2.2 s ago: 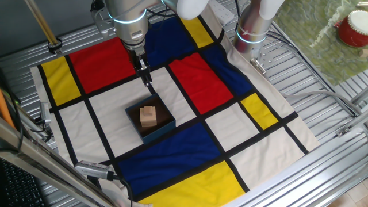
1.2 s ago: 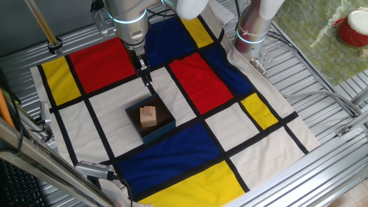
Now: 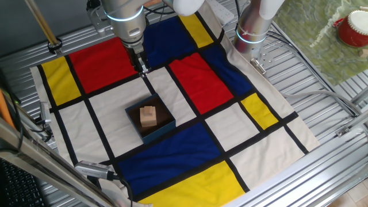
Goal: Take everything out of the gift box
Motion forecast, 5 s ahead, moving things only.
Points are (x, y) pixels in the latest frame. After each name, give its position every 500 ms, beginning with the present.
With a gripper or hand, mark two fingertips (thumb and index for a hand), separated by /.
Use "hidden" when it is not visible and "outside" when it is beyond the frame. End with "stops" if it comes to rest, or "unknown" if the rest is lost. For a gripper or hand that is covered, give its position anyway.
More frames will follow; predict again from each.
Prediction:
human hand: outside outside outside outside outside outside outside outside outside (324, 15)/(314, 13) (328, 13)/(323, 14)
gripper: (143, 77)/(141, 73) (143, 77)/(141, 74) (143, 77)/(141, 74) (143, 77)/(141, 74) (143, 77)/(141, 74) (142, 75)/(142, 75) (138, 79)/(138, 79) (135, 86)/(135, 86) stops

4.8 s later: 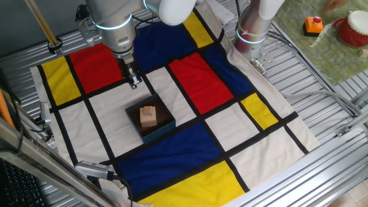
gripper: (134, 88)/(134, 88) (134, 87)/(134, 87) (130, 97)/(130, 97) (132, 95)/(132, 95) (131, 94)/(131, 94) (108, 85)/(108, 85) (105, 66)/(105, 66) (124, 63)/(124, 63) (131, 77)/(131, 77) (130, 79)/(130, 79) (130, 83)/(130, 83)

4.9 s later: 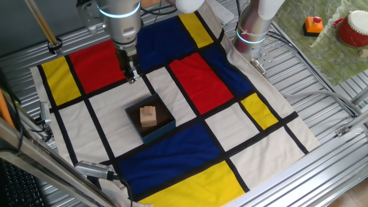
gripper: (131, 82)/(131, 82) (111, 84)/(111, 84) (86, 79)/(86, 79) (76, 79)/(76, 79) (106, 80)/(106, 80) (132, 89)/(132, 89) (135, 90)/(135, 90) (135, 87)/(135, 87) stops

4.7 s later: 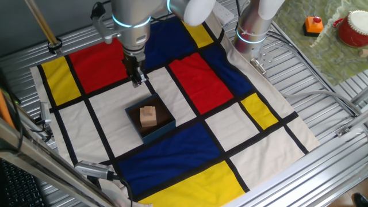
gripper: (136, 86)/(136, 86) (136, 86)/(136, 86) (143, 91)/(143, 91) (147, 98)/(147, 98) (147, 101)/(147, 101) (147, 101)/(147, 101) (148, 102)/(148, 102) (148, 103)/(148, 102) (148, 110)/(146, 102) (149, 112)/(147, 103) (149, 113)/(147, 104)

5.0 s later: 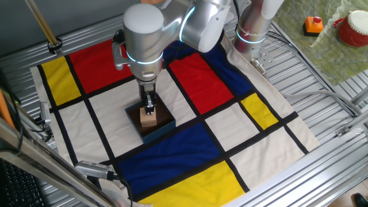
small wooden block: (148, 111) (148, 111) (148, 111) (147, 110) (145, 107) (144, 95) (141, 81) (139, 70) (139, 73) (140, 77) (140, 83)
gripper: (149, 113)/(147, 104) (149, 114)/(147, 106) (149, 115)/(148, 106) (149, 113)/(148, 107) (147, 110)/(145, 104) (146, 99)/(144, 93) (142, 82)/(138, 77) (140, 72)/(136, 68) (141, 73)/(138, 69) (141, 77)/(137, 73) (142, 78)/(137, 73)

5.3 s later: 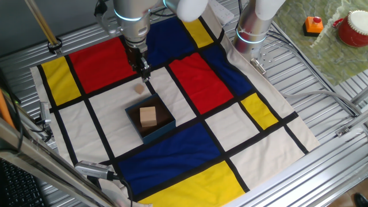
gripper: (144, 80)/(136, 72) (148, 91)/(140, 81) (150, 99)/(142, 91) (156, 104)/(145, 98) (161, 106)/(147, 102) (162, 106)/(147, 103) (164, 105)/(145, 103) (165, 105)/(144, 103) (164, 105)/(145, 103) stops

